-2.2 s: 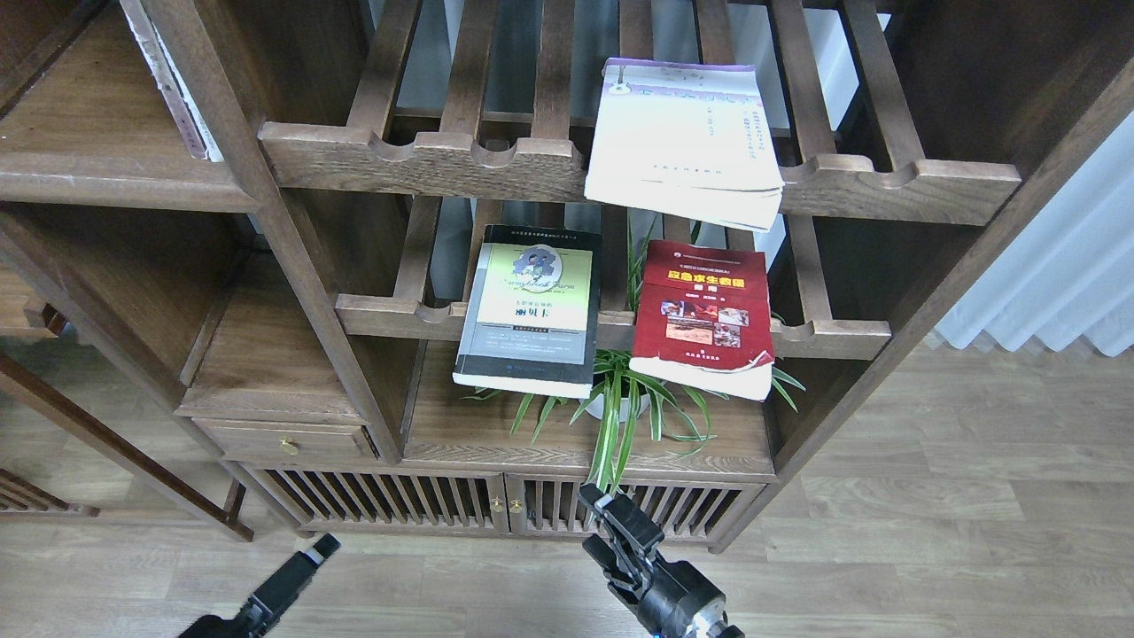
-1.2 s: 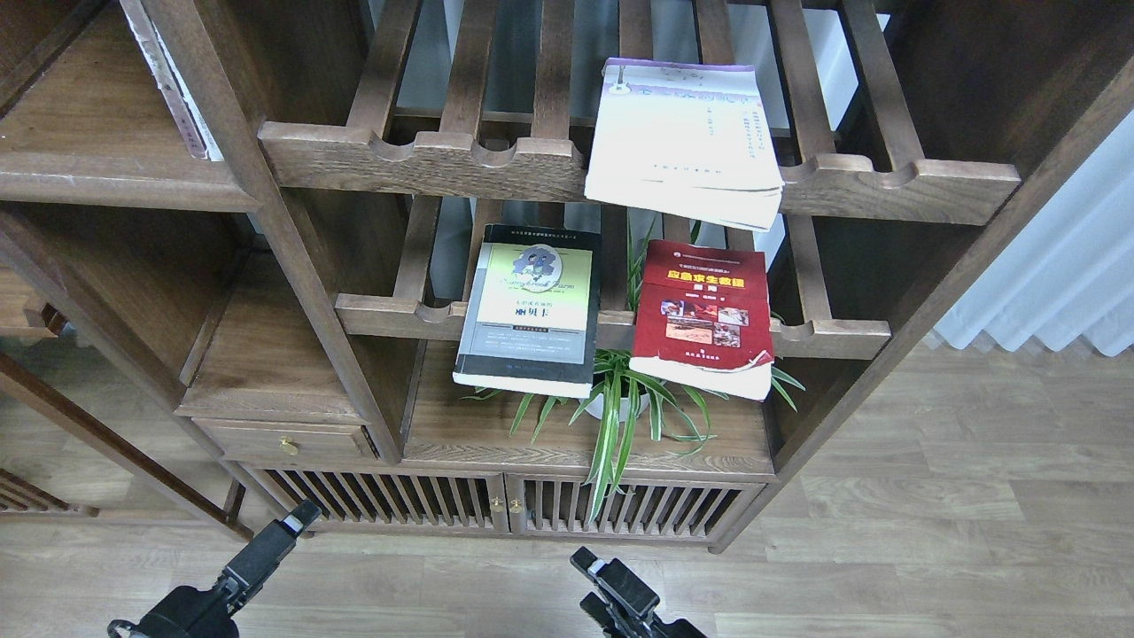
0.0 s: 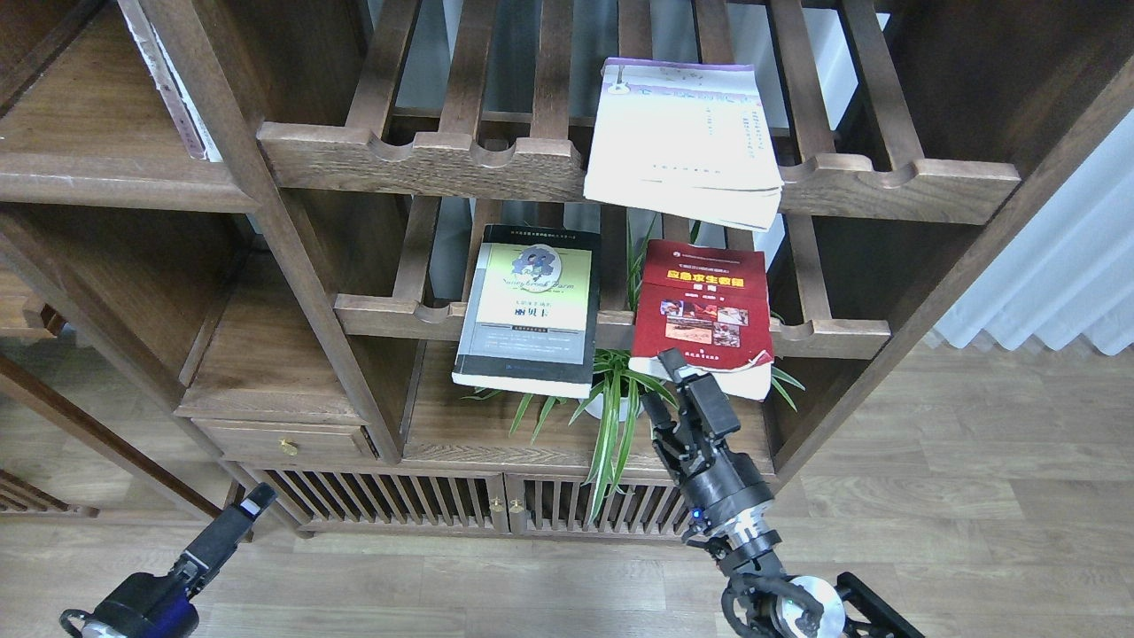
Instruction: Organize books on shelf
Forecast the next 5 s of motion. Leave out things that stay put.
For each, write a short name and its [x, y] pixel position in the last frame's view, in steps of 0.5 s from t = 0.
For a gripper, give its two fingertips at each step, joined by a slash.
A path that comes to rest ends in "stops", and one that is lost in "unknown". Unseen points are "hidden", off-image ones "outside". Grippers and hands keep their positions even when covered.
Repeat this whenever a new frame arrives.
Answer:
red book: [703, 319] [703, 319] [703, 317] [694, 346] [649, 446] [575, 538] [526, 557] [504, 576] [483, 565] [349, 522] [167, 306]
robot's left gripper: [234, 484]/[296, 535] [230, 486]/[293, 537] [229, 486]/[291, 536] [226, 490]/[289, 540] [239, 516]/[300, 561] [328, 538]/[387, 584] [424, 536]/[481, 578] [473, 553]/[498, 572] [471, 561]/[475, 564] [260, 460]/[264, 462] outside
robot's right gripper: [697, 360]/[629, 383] [704, 356]/[656, 367] [699, 349]/[696, 349] [693, 387]/[690, 388] [629, 516]/[625, 517] [584, 557]/[579, 559] [533, 583]/[529, 587] [521, 614]/[517, 618] [552, 594]/outside [568, 588]/outside [574, 589]/outside

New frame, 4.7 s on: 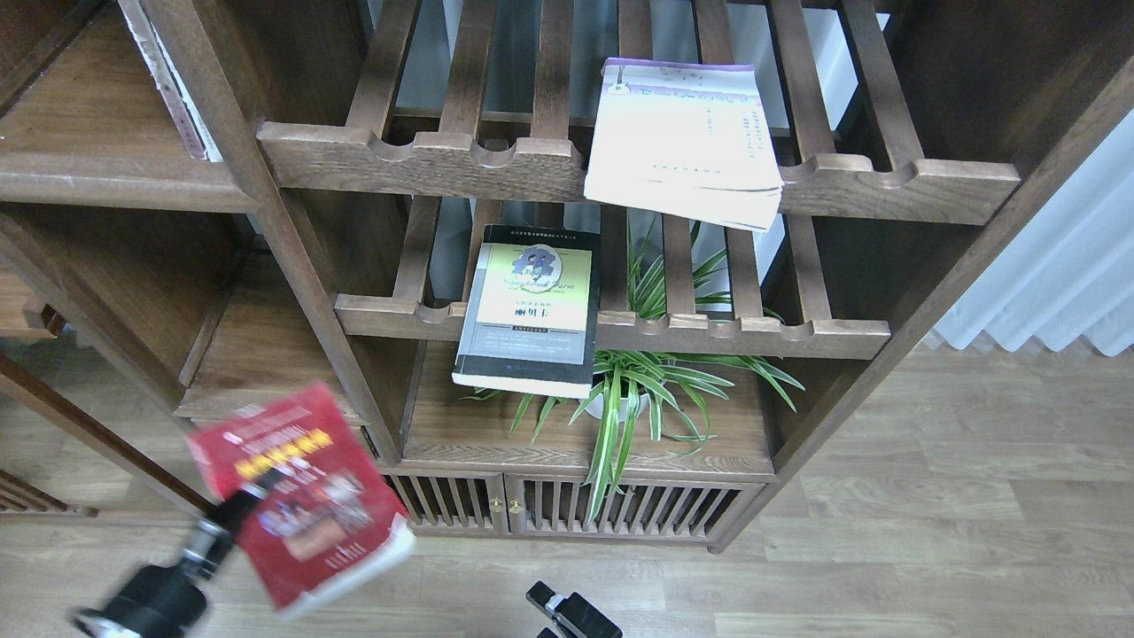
red book: [301, 498] [103, 215] [19, 47] [24, 7] [82, 28] [114, 59] [113, 71] [121, 73] stops
robot's left gripper: [162, 386]/[167, 389] outside outside outside outside outside outside outside/[1, 170] [13, 304]/[120, 349] outside/[96, 446] outside/[82, 455]
robot's right gripper: [572, 589]/outside [575, 589]/outside [578, 591]/outside [579, 595]/outside [584, 591]/outside [590, 587]/outside [600, 569]/[543, 616] [607, 561]/[550, 607] [625, 487]/[565, 525] [623, 397]/[561, 431] [620, 386]/[556, 420]

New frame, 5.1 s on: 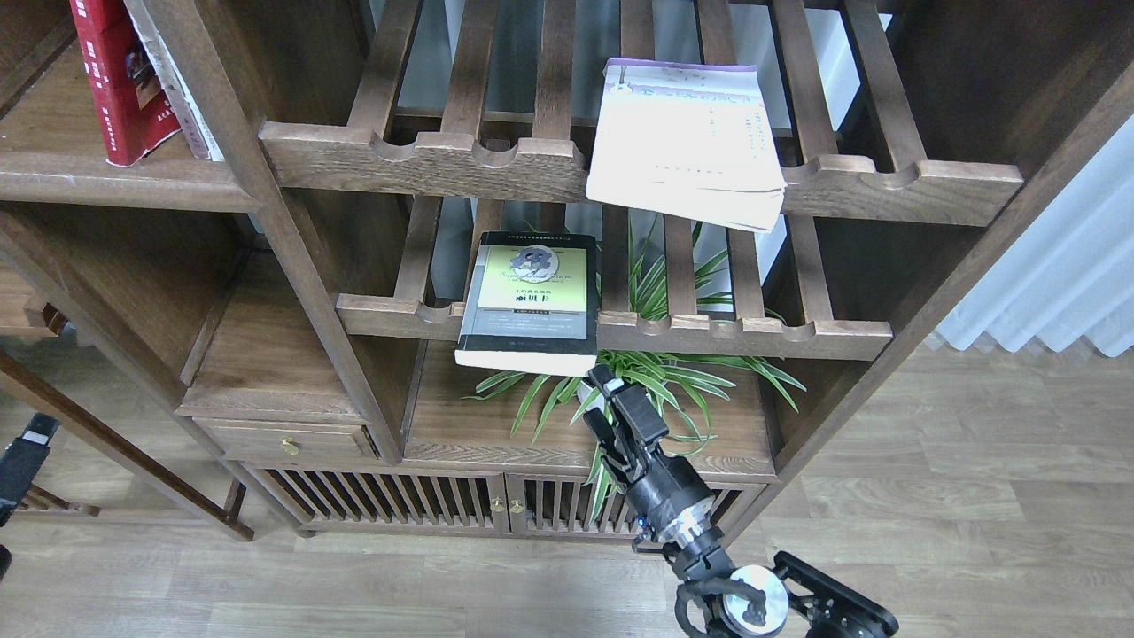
green and black book: [528, 303] [528, 303] [528, 303] [528, 303] [520, 324] [479, 424] [468, 480] [457, 531] [450, 551] stops
robot's left gripper: outside/[82, 456] outside/[81, 463] outside/[82, 459] outside/[86, 458] outside/[88, 459] [152, 454]/[227, 490] [302, 495]/[360, 537] [381, 505]/[435, 543] [401, 486]/[448, 520] [384, 509]/[431, 549] [433, 531]/[449, 546]
robot's right gripper: [603, 395]/[539, 432] [601, 372]/[537, 409] [601, 330]/[538, 370] [585, 320]/[537, 354] [561, 341]/[558, 343] [519, 479]/[517, 481] [500, 541]/[498, 545] [487, 568]/[485, 571] [482, 591]/[479, 595] stops

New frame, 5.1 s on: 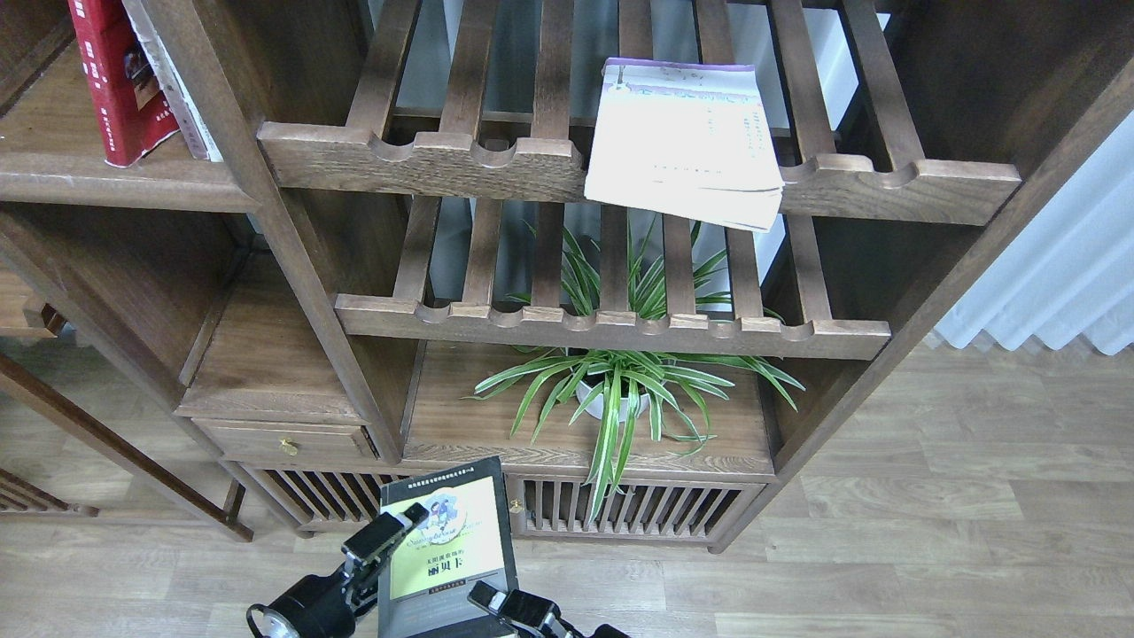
green and black book: [448, 556] [421, 547] [382, 533] [211, 446] [21, 169] [14, 50] [30, 49] [51, 56] [58, 66] stops
robot's left gripper: [440, 538]/[445, 542] [422, 547]/[425, 551] [372, 520]/[375, 523] [167, 395]/[171, 397] outside outside outside outside outside outside/[21, 77] [49, 246]/[147, 312]
robot's right gripper: [480, 595]/[477, 599] [487, 575]/[484, 580] [528, 544]/[478, 611] [545, 552]/[497, 617] [547, 555]/[499, 620] [549, 566]/[500, 631] [551, 569]/[502, 634] [551, 574]/outside [583, 534]/[529, 586] [610, 503]/[549, 541] [659, 398]/[592, 424]

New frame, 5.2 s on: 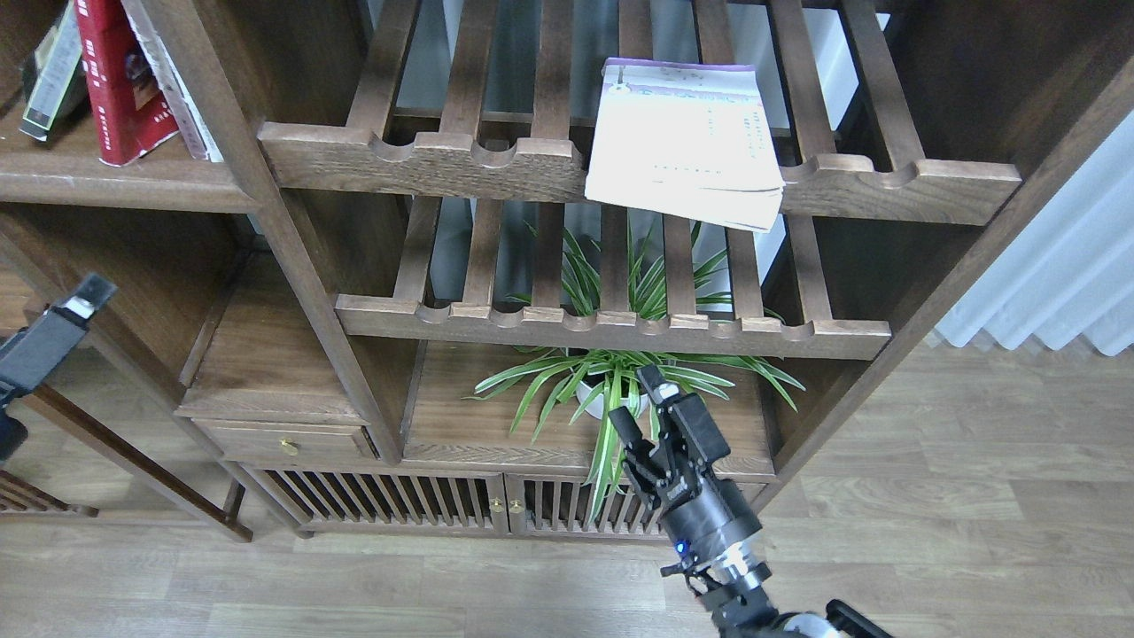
robot's left gripper: [50, 262]/[146, 326] [58, 273]/[151, 335] [44, 275]/[138, 336] [43, 277]/[137, 338] [25, 283]/[123, 342] [20, 293]/[117, 350] stops
robot's right gripper: [703, 346]/[631, 371] [787, 260]/[708, 291] [940, 198]/[847, 214] [812, 210]/[731, 239] [707, 271]/[628, 303] [690, 244]/[605, 279] [704, 197]/[613, 234] [704, 192]/[614, 229] [722, 178]/[628, 214] [742, 151]/[645, 185] [734, 153]/[643, 186]

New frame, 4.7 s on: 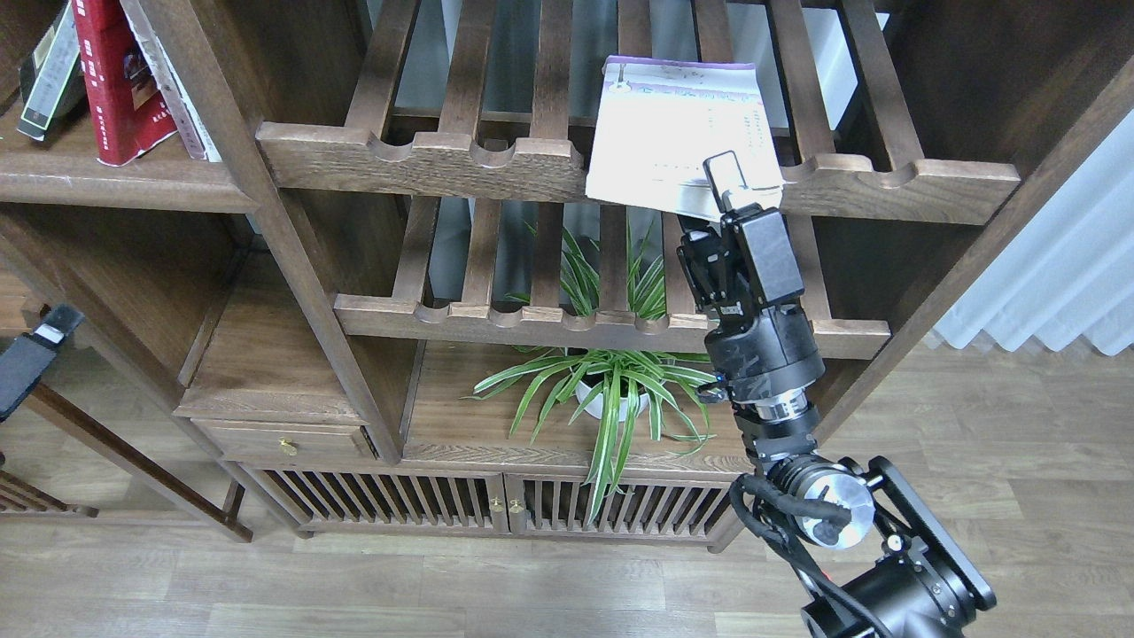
white book with purple edge: [684, 140] [684, 139] [677, 116] [641, 155] [607, 244] [608, 362] [562, 409] [523, 439] [499, 466] [464, 479] [394, 471]
robot's left gripper: [20, 293]/[117, 350] [18, 292]/[116, 349] [16, 292]/[114, 349] [82, 307]/[176, 355] [245, 356]/[318, 399] [310, 400]/[376, 443] [374, 424]/[438, 467] [426, 430]/[485, 467] [449, 432]/[473, 445] [444, 443]/[450, 447] [398, 449]/[403, 453]
robot's right gripper: [739, 157]/[645, 190] [724, 148]/[653, 173] [696, 154]/[692, 156] [653, 239]/[649, 241] [624, 360]/[620, 363] [627, 424]/[623, 427] [560, 467]/[557, 471] [518, 497]/[515, 500] [513, 513]/[510, 517] [516, 517]/[512, 521] [551, 491]/[486, 573]

